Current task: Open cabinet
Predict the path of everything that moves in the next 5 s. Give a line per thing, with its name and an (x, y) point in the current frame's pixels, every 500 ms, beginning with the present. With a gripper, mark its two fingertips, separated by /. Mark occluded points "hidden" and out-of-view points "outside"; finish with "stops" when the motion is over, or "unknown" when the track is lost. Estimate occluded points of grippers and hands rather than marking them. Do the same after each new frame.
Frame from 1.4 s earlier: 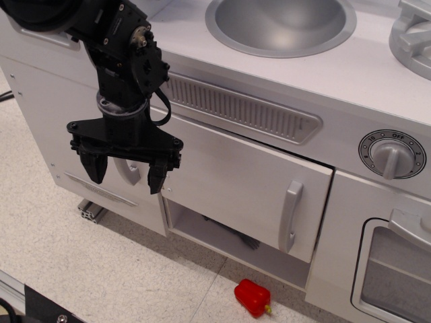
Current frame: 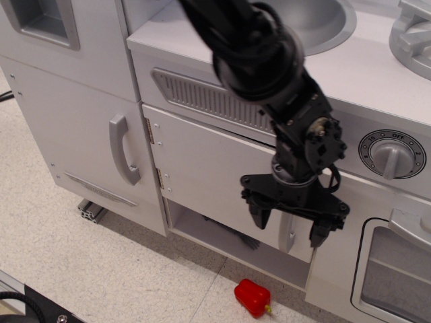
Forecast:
white cabinet door with gray handle: (237, 182) (237, 182) (237, 182) (229, 191) (216, 206) (206, 218) (205, 219) (204, 219) (203, 219) (142, 229) (92, 226)
black robot gripper: (261, 229)/(315, 247) (268, 221)/(312, 238) (274, 217)/(303, 228) (250, 224)/(274, 236) (205, 237)/(238, 257) (173, 246)/(214, 271) (191, 236)/(237, 259) (210, 225)/(259, 247) (228, 215)/(282, 235) (165, 219)/(216, 238) (125, 218)/(172, 236)

